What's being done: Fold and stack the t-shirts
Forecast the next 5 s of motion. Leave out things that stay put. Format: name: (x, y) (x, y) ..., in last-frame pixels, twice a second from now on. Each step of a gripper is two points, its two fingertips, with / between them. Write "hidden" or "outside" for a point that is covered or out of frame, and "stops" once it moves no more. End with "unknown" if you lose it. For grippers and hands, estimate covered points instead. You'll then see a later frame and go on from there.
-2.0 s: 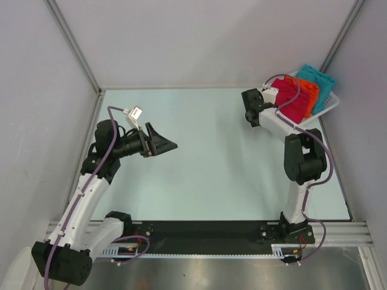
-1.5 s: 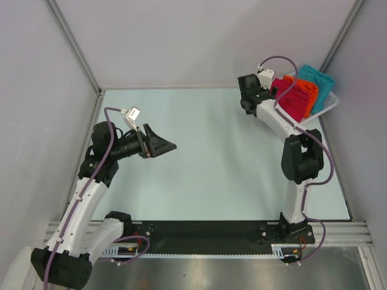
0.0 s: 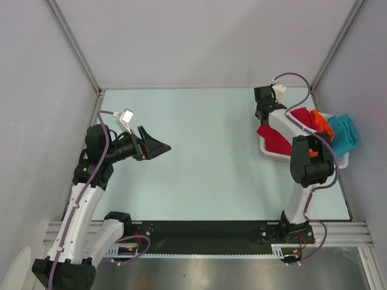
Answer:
white plastic laundry basket: (305, 140) (312, 154) (314, 158) (306, 147) (305, 133) (315, 131) (317, 131) (316, 129) (316, 129) (318, 133) (320, 136)
red t-shirt: (287, 132) (293, 147) (296, 152) (290, 135) (293, 120) (305, 119) (309, 119) (311, 119) (312, 117) (314, 120) (317, 122)
orange t-shirt: (320, 132) (329, 145) (332, 150) (325, 138) (325, 130) (324, 135) (325, 135) (325, 134) (325, 135) (326, 140) (327, 143)
teal t-shirt: (341, 137) (350, 152) (354, 157) (344, 149) (337, 147) (333, 153) (332, 154) (331, 152) (331, 153) (332, 158) (332, 162)
robot's right gripper: (266, 115)/(266, 115) (276, 132)/(276, 132) (275, 133)/(276, 133) (275, 115)/(275, 115) (289, 97)/(289, 97) (325, 104)/(325, 104) (322, 106)/(322, 107) (296, 81)/(297, 81) (281, 89)/(282, 90) (278, 110)/(279, 110) (286, 110)/(288, 111)

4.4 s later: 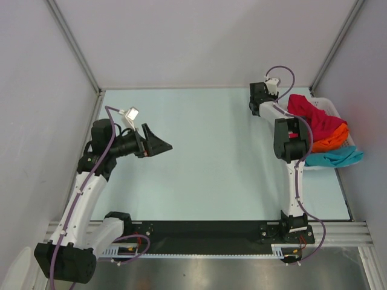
robot's left gripper: (161, 147)/(171, 146) (161, 148)/(171, 147) (161, 148)/(171, 147) (163, 137)/(173, 134) (164, 121)/(174, 113) (157, 115)/(168, 110) (157, 114)/(169, 110) (151, 122)/(164, 122) (141, 132)/(158, 130) (144, 130)/(162, 129) (153, 121)/(168, 119)
robot's right gripper: (278, 108)/(279, 108) (287, 111)/(288, 111) (266, 88)/(273, 89) (238, 111)/(248, 113) (260, 141)/(270, 145) (254, 152)/(264, 155) (252, 141)/(263, 145) (283, 141)/(295, 148) (300, 138)/(313, 145) (303, 136)/(315, 142) (304, 120)/(315, 125)

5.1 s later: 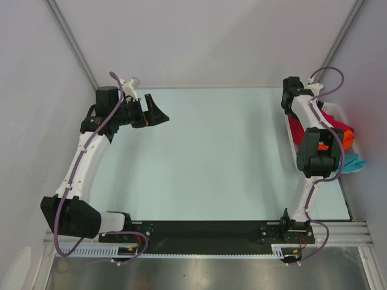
red t-shirt: (317, 123) (317, 123) (317, 123) (316, 122) (316, 121) (309, 117) (236, 117) (196, 126) (199, 145) stops
robot's left gripper: (153, 120)/(168, 118) (155, 120)/(170, 117) (156, 118)/(170, 115) (158, 122)/(171, 119) (157, 123)/(171, 119) (157, 123)/(171, 119) (157, 123)/(171, 119) (156, 124)/(169, 121) (155, 127)/(169, 125) (172, 131)/(180, 123) (186, 111)/(193, 101)
robot's right gripper: (305, 120)/(316, 125) (319, 123)/(330, 129) (315, 134)/(315, 134) (303, 107)/(303, 107) (304, 107)/(304, 107) (287, 104)/(287, 104) (230, 88)/(230, 88) (211, 96)/(211, 96) (205, 119)/(214, 116) (213, 135)/(222, 133) (218, 142)/(228, 140)

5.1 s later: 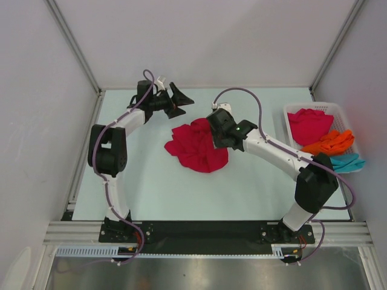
red t-shirt: (199, 147) (199, 147) (199, 147) (199, 147) (189, 131) (176, 141) (164, 137) (153, 142) (155, 139) (156, 141) (159, 143)
robot's left gripper: (186, 111)/(194, 102) (188, 118)/(199, 109) (193, 125)/(199, 120) (195, 127)/(195, 127) (186, 82)/(186, 82) (164, 99)/(164, 99) (136, 99)/(136, 99) (134, 84)/(134, 84) (131, 84)/(131, 84) (131, 87)/(131, 87) (136, 90)/(136, 90)
robot's right gripper: (218, 143)/(228, 141) (223, 141)/(232, 139) (226, 143)/(235, 142) (226, 148)/(235, 147) (221, 156)/(230, 155) (215, 149)/(224, 148) (205, 135)/(214, 134) (202, 137)/(211, 136) (188, 133)/(196, 132) (181, 134)/(189, 133) (178, 146)/(184, 145)

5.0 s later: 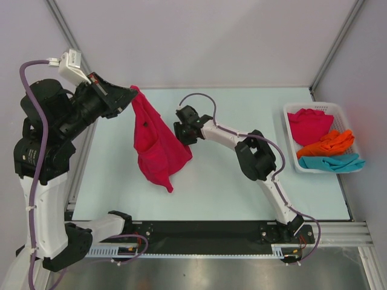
red t-shirt: (159, 143) (163, 144) (174, 132) (188, 140) (218, 153) (215, 157) (215, 157) (217, 157) (218, 156) (218, 156) (215, 135)
robot's left gripper: (136, 90)/(136, 90) (134, 94)/(134, 94) (131, 96)/(131, 96) (103, 99)/(103, 99) (90, 89)/(90, 89) (138, 108)/(140, 102) (170, 120)/(178, 107) (171, 139)/(183, 127) (176, 145)/(189, 135) (191, 143)/(191, 143) (187, 118)/(187, 118)
robot's right gripper: (178, 146)/(184, 145) (195, 139)/(195, 139) (246, 95)/(246, 95) (256, 109)/(256, 109) (276, 104)/(276, 104) (263, 108)/(263, 108) (268, 111)/(268, 111) (272, 112)/(272, 112) (274, 111)/(274, 111) (275, 112)/(275, 112) (276, 114)/(276, 114)

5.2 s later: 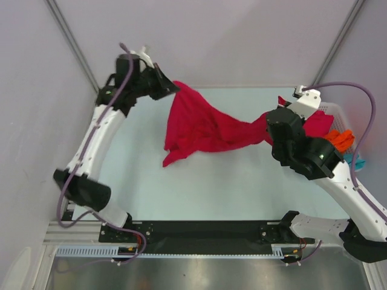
red t-shirt: (213, 126) (210, 127) (201, 144) (189, 145) (184, 152) stops
robot's left gripper: (179, 89)/(179, 89) (146, 82)/(146, 82) (144, 88)/(144, 88) (137, 89)/(137, 89) (139, 90)/(139, 90) (141, 93)/(141, 93) (141, 94)/(141, 94) (138, 94)/(138, 94) stops
robot's right gripper: (280, 115)/(280, 115) (296, 118)/(296, 118) (285, 121)/(285, 121) (273, 121)/(280, 124) (259, 130)/(271, 135) (222, 147)/(232, 149) (213, 153)/(223, 155) (217, 156)/(226, 158) (219, 160)/(229, 163) (219, 163)/(227, 165) (216, 163)/(223, 165)

